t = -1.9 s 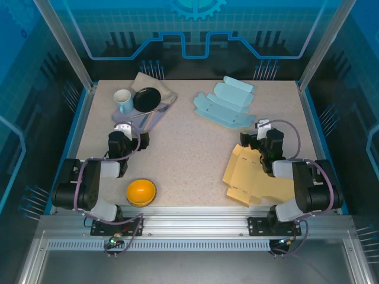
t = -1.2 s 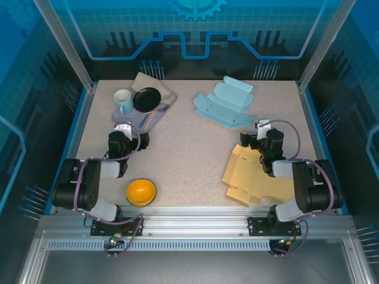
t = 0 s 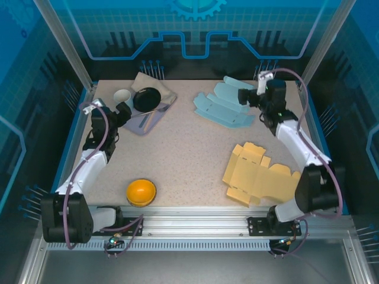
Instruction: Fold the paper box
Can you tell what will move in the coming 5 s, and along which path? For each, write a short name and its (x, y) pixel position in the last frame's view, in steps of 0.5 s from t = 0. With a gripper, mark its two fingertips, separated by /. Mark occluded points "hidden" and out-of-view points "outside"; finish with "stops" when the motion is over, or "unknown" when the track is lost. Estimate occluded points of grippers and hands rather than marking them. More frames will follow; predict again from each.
light blue paper box: (226, 104) (226, 104) (224, 107) (213, 119) (208, 123) (208, 123) (208, 114) (204, 109) (188, 128) (182, 138) (184, 143)
robot's left gripper: (105, 119)/(122, 106) (135, 132)/(150, 120) (151, 139)/(166, 128) (149, 142)/(164, 131) (162, 146)/(176, 136) (181, 144)/(192, 135) (194, 124)/(195, 123) (184, 91)/(184, 91) (166, 115)/(166, 115) (168, 129)/(168, 129) (173, 133)/(173, 133)
robot's right gripper: (243, 91)/(265, 89) (212, 109)/(228, 105) (204, 127)/(220, 125) (184, 137)/(200, 137) (199, 117)/(217, 114) (214, 126)/(232, 125) (215, 127)/(232, 126) (219, 114)/(234, 108) (213, 101)/(221, 90) (202, 120)/(206, 105) (196, 126)/(197, 113)

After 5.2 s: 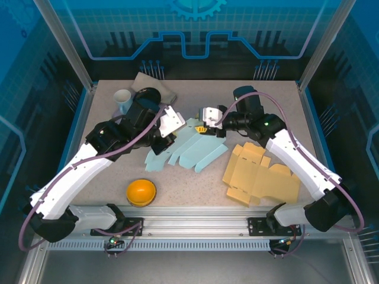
light blue paper box: (185, 145) (193, 139) (198, 135) (199, 135) (200, 135) (202, 135) (200, 131) (193, 131) (184, 134) (180, 136) (181, 138)
robot's left gripper: (174, 134)/(174, 134) (172, 130)/(174, 135) (120, 112)/(134, 110) (140, 116)/(151, 114) (160, 121)/(171, 126) (160, 123)/(172, 131) (174, 132)/(174, 132) (165, 128)/(165, 129) (160, 131)/(160, 131) (161, 134)/(161, 135) (162, 135)/(162, 135)
robot's right gripper: (196, 128)/(197, 119) (200, 128)/(200, 127) (226, 113)/(226, 112) (228, 114)/(228, 114) (225, 117)/(225, 116) (226, 117)/(227, 117) (226, 123)/(227, 118) (217, 107)/(221, 89) (197, 111)/(200, 96) (198, 120)/(197, 109) (201, 120)/(200, 109)

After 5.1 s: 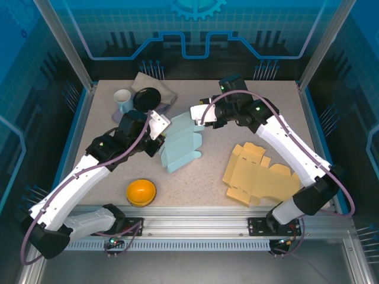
light blue paper box: (181, 138) (182, 141) (184, 142) (186, 143) (186, 142) (186, 143) (187, 146) (189, 146) (188, 140) (187, 134) (187, 130)
robot's left gripper: (162, 135)/(162, 135) (163, 136)/(164, 136) (162, 134)/(164, 136) (161, 128)/(167, 133) (172, 120)/(178, 126) (181, 122)/(186, 129) (188, 131)/(191, 137) (189, 133)/(189, 134) (154, 119)/(165, 126) (143, 127)/(154, 129) (157, 129)/(166, 133)
robot's right gripper: (202, 118)/(200, 107) (200, 118)/(198, 108) (201, 114)/(201, 114) (210, 117)/(210, 117) (209, 118)/(209, 118) (213, 121)/(213, 121) (213, 125)/(213, 125) (214, 126)/(214, 126) (217, 117)/(217, 117) (221, 116)/(221, 116) (220, 117)/(220, 117)

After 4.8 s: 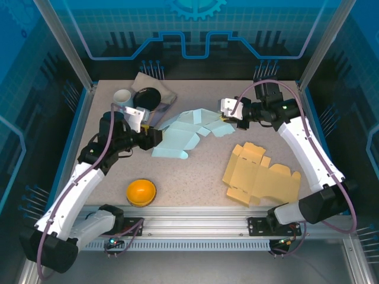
light blue paper box: (187, 131) (188, 129) (188, 127) (191, 134) (195, 147) (199, 160) (200, 161) (200, 158) (201, 155) (202, 155) (204, 154)
robot's left gripper: (153, 128)/(163, 132) (160, 129)/(168, 134) (156, 127)/(163, 129) (119, 128)/(132, 128) (111, 126)/(125, 125) (122, 130)/(134, 128) (141, 145)/(150, 141) (155, 145)/(163, 145) (152, 146)/(159, 147) (157, 150)/(164, 151) (169, 152)/(175, 153)
robot's right gripper: (221, 116)/(221, 116) (219, 119)/(219, 119) (219, 119)/(219, 119) (216, 115)/(216, 115) (217, 137)/(217, 137) (208, 136)/(208, 136) (212, 135)/(212, 135) (208, 128)/(208, 128) (209, 131)/(209, 131) stops

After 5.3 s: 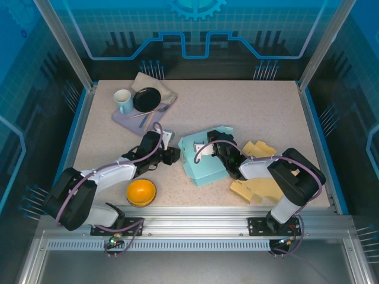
robot's left gripper: (172, 150)/(179, 152) (173, 149)/(181, 153) (163, 156)/(172, 158) (167, 159)/(176, 162) (160, 153)/(170, 155) (163, 161)/(173, 162) (170, 156)/(179, 158) (175, 153)/(184, 155) (177, 152)/(186, 153) (179, 152)/(189, 153) (179, 149)/(190, 150)

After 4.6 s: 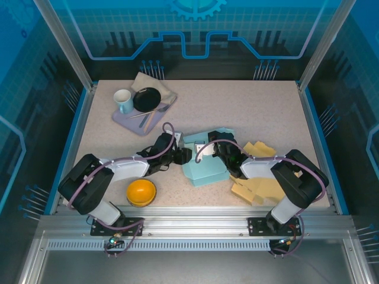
light blue paper box: (207, 156) (204, 154) (203, 156) (201, 155) (199, 155) (197, 156) (191, 151) (189, 148) (189, 149) stops
robot's left gripper: (180, 151)/(189, 153) (178, 148)/(189, 150) (177, 145)/(188, 147) (172, 144)/(183, 145) (169, 145)/(179, 145) (170, 145)/(176, 145) (173, 145)/(175, 145) (163, 142)/(165, 142) (166, 142)/(168, 141) stops
robot's right gripper: (209, 134)/(209, 134) (209, 134)/(209, 134) (208, 136)/(208, 136) (208, 135)/(208, 135) (206, 136)/(206, 136) (204, 137)/(204, 137) (203, 138)/(203, 137) (210, 135)/(213, 126) (206, 121)/(213, 114) (203, 123)/(212, 119) (198, 130)/(207, 130)

